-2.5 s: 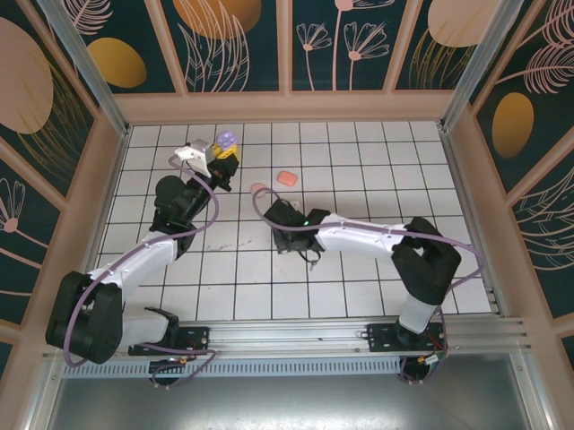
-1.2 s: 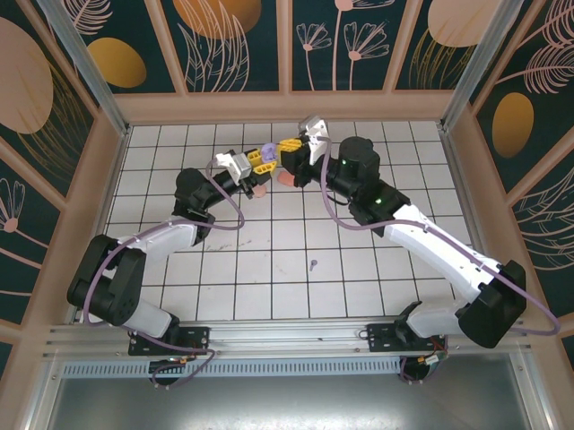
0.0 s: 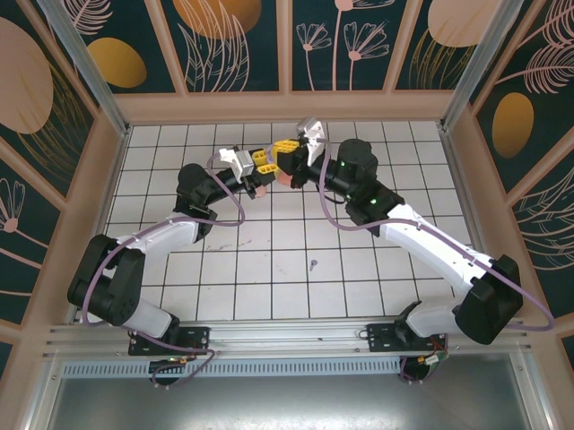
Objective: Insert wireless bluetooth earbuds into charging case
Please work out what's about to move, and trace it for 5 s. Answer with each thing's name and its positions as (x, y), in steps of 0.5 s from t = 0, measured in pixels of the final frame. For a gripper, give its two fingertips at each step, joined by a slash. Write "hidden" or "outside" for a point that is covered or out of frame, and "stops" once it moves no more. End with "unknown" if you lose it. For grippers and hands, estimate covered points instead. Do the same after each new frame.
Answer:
robot's left gripper: (279, 155)/(282, 161) (279, 154)/(282, 160) (280, 155)/(283, 161) (280, 155)/(283, 161) (281, 156)/(284, 162) (281, 156)/(284, 162) (281, 155)/(284, 161) (278, 151)/(281, 156) (276, 148)/(279, 153) stops
robot's right gripper: (274, 146)/(274, 145) (276, 145)/(276, 144) (275, 146)/(276, 146) (277, 148)/(278, 147) (279, 149)/(279, 148) (279, 150)/(279, 149) (277, 153)/(277, 152) (276, 157)/(282, 151) (270, 162)/(285, 149) (265, 161)/(283, 145) (263, 159)/(282, 143)

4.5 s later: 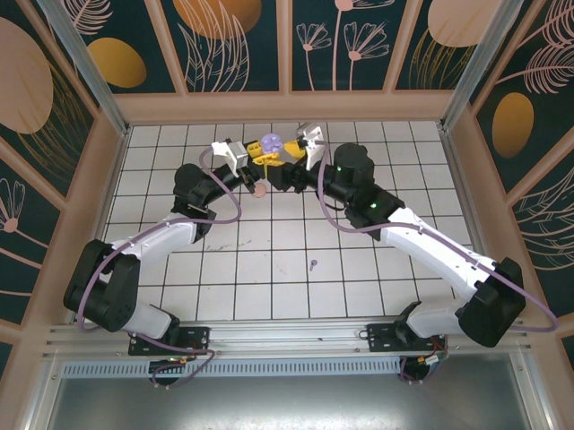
purple round charging case: (271, 144) (271, 144) (272, 144) (272, 145) (274, 147) (275, 149) (275, 149) (275, 148) (264, 151) (251, 154) (243, 155)
small purple earbud: (274, 148) (274, 147) (274, 147) (274, 149) (276, 151) (277, 152) hidden hidden hidden hidden (246, 158)
robot's left gripper: (274, 146)/(278, 151) (274, 144)/(277, 150) (276, 146)/(279, 152) (276, 147)/(280, 152) (277, 151)/(281, 156) (278, 151)/(282, 156) (277, 150)/(281, 156) (278, 151)/(282, 156) (267, 155)/(271, 159) (250, 156)/(255, 159) (246, 156)/(252, 160)
robot's right gripper: (265, 161)/(283, 145) (263, 159)/(282, 143) (265, 157)/(284, 143) (281, 143)/(297, 133) (292, 138)/(293, 138) (290, 148)/(290, 148) (280, 151)/(281, 151) (272, 154)/(273, 154) (304, 204)/(317, 206) (310, 252)/(326, 259) (306, 257)/(319, 262)

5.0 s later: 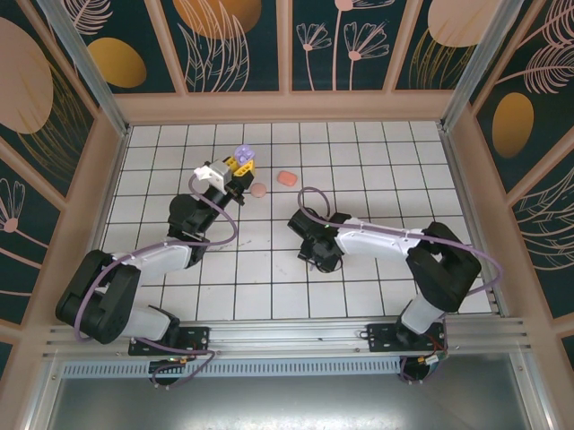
purple round charging case: (243, 155) (243, 156) (243, 156) (245, 157) (248, 158) (259, 165) (266, 164) (273, 164) stops
small purple earbud: (246, 158) (246, 159) (246, 159) (248, 159) (250, 161) (260, 168) (266, 168) (272, 168) stops
small purple earbud: (313, 264) hidden hidden hidden hidden hidden hidden (273, 150) (273, 157) stops
robot's left gripper: (246, 156)/(252, 160) (246, 157)/(252, 161) (247, 157)/(252, 161) (247, 158)/(253, 162) (251, 159)/(256, 162) (262, 166)/(266, 171) (272, 165)/(276, 171) stops
robot's right gripper: (306, 257)/(319, 262) (308, 262)/(319, 266) (311, 264)/(319, 266) (313, 264)/(317, 265) (308, 234)/(311, 235) (308, 156)/(312, 157) (292, 133)/(295, 132) (276, 144)/(279, 143) (276, 153)/(278, 152) stops

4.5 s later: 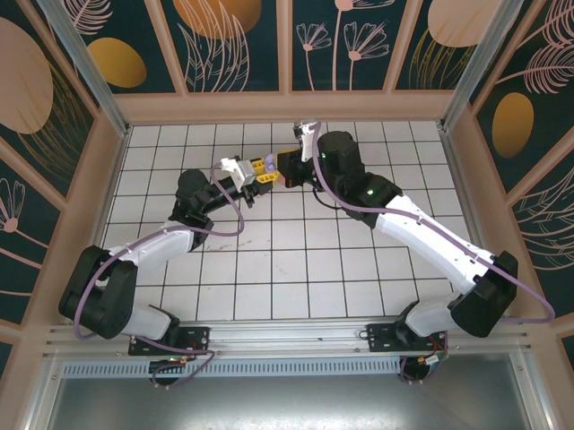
purple round charging case: (274, 164) (274, 164) (274, 165) (273, 165) (273, 164) (273, 163) (274, 162) (277, 163) (282, 166) (286, 195) (285, 202)
robot's left gripper: (276, 165)/(279, 171) (276, 166)/(279, 172) (276, 166)/(279, 172) (276, 167)/(279, 173) (274, 167)/(278, 173) (274, 163)/(277, 169) (276, 164)/(279, 170) (279, 164)/(282, 170) (283, 164)/(286, 168) (287, 197)/(290, 197) (284, 205)/(290, 203)
robot's right gripper: (277, 154)/(278, 154) (278, 155)/(279, 154) (279, 158)/(280, 158) (276, 161)/(277, 160) (272, 163)/(278, 159) (271, 157)/(288, 151) (289, 119)/(297, 117) (275, 142)/(276, 142) (312, 158)/(312, 158) (340, 182)/(342, 182) (343, 177)/(347, 179)

